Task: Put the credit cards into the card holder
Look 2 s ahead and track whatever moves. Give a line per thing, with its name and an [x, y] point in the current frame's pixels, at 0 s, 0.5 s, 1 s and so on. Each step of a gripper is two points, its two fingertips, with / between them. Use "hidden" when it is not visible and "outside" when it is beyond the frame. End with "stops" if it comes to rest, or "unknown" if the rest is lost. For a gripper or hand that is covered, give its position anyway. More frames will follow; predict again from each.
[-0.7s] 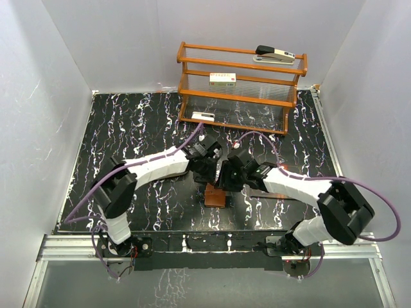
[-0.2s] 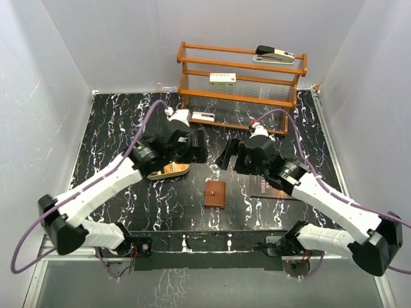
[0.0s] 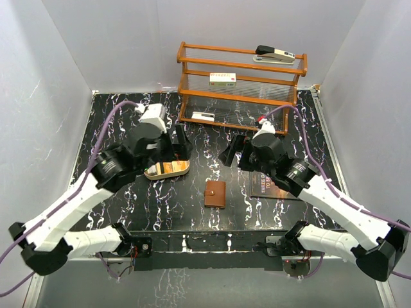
robot's left gripper: [170, 145]/[194, 145] [172, 162]/[194, 162] [177, 161]/[199, 161] [176, 159]/[198, 159] [174, 158]/[196, 158]

